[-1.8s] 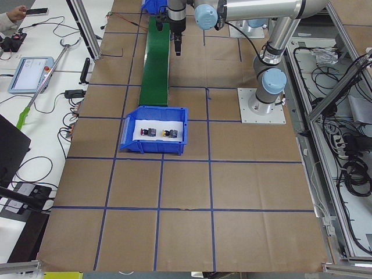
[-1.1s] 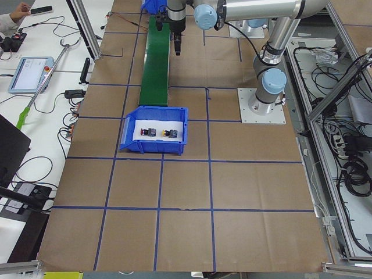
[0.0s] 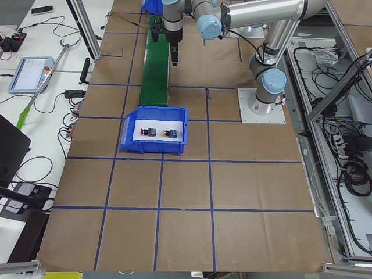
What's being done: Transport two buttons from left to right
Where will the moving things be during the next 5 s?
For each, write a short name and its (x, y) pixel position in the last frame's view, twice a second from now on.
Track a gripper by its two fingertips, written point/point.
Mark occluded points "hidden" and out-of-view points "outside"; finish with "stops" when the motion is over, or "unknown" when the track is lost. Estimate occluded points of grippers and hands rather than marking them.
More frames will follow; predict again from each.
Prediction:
yellow push button: (170, 134) (170, 134) (170, 134) (170, 134) (170, 134) (170, 134) (170, 134) (169, 130) (167, 125) (160, 104) (156, 92)
robot's left gripper: (174, 69)/(174, 55) (175, 92)/(175, 77) (174, 115)/(175, 99) (169, 126)/(170, 110) (167, 135)/(169, 120) (168, 140)/(170, 125) (169, 140)/(170, 128) (168, 137)/(169, 131) (166, 124)/(167, 117) (162, 110)/(163, 103) (155, 85)/(155, 79)

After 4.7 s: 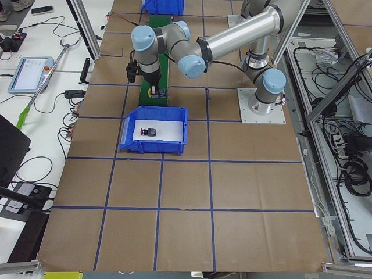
yellow push button: (157, 93) (155, 90) (152, 88) (151, 85) (151, 85) (151, 84) (151, 82) (151, 79) (152, 77) hidden hidden
robot's left gripper: (157, 98)/(157, 91) (153, 82)/(152, 76) (150, 87)/(150, 81) (151, 90)/(151, 85) (150, 92)/(149, 84) (149, 89)/(148, 77) (148, 75)/(147, 63) (146, 80)/(146, 67) (147, 106)/(149, 91) (150, 124)/(152, 108) (145, 131)/(148, 115)

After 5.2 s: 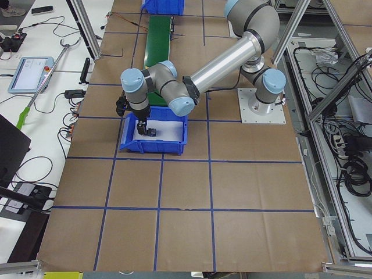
yellow push button: hidden hidden (153, 65) (153, 63) (153, 60) (153, 58) hidden hidden (153, 51) hidden hidden
red push button: (148, 132) (148, 132) (148, 132) (148, 132) (148, 132) (149, 131) (150, 122) (150, 110) (146, 89) (148, 86) (149, 86)
robot's left gripper: (145, 133)/(148, 117) (147, 136)/(150, 121) (147, 138)/(150, 124) (145, 137)/(147, 123) (145, 135)/(147, 125) (146, 134)/(147, 129) (147, 131)/(147, 126) (148, 115)/(149, 109) (143, 90)/(144, 85) (146, 73)/(147, 68) (151, 77)/(151, 73)
robot's right gripper: outside outside outside outside outside outside outside outside outside (179, 1)/outside (167, 9)/(168, 2)

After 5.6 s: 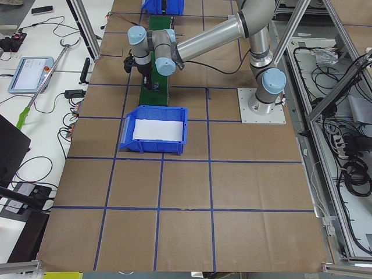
red push button: (152, 86) (153, 88) (152, 88) (153, 86) (153, 83) (153, 80) (153, 77) (154, 75) (154, 72) (154, 70) (154, 67)
robot's left gripper: (150, 89)/(150, 85) (151, 91)/(151, 86) (148, 91)/(149, 79) (150, 80)/(151, 67) (157, 62)/(157, 49) (163, 51)/(163, 39) (168, 51)/(168, 39) (169, 51)/(169, 40) (168, 52)/(168, 40) (167, 56)/(168, 44) (166, 57)/(167, 45)
robot's right gripper: (164, 15)/(166, 8) (164, 17)/(166, 10) (164, 21)/(166, 13) (162, 22)/(163, 15) (159, 24)/(161, 17) (157, 27)/(159, 21) (156, 30)/(158, 24) (157, 33)/(159, 27) (158, 33)/(159, 29) (157, 22)/(158, 19) outside

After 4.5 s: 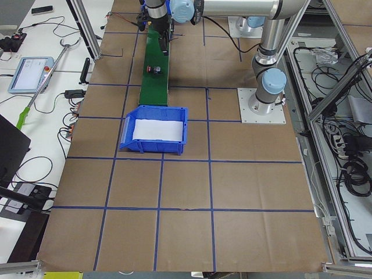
red push button: (154, 70) (154, 67) (154, 64) (155, 62) (155, 59) (155, 57) (155, 54) (156, 52) (156, 50) (156, 47) (156, 44)
robot's right gripper: (157, 23)/(158, 20) outside outside outside outside (175, 1)/outside (176, 3)/(176, 0) (175, 3)/outside outside outside outside

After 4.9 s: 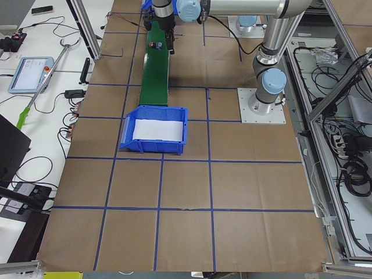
red push button: (156, 45) (156, 43) (156, 41) (156, 38) (157, 36) (157, 33) (157, 31) (157, 29) (157, 27) hidden hidden
robot's right gripper: outside outside (168, 4)/outside (167, 9)/(168, 1) (163, 16)/(164, 9) (157, 22)/(159, 15) (157, 27)/(158, 20) (157, 31)/(158, 24) (158, 31)/(159, 27) (158, 20)/(158, 16) outside

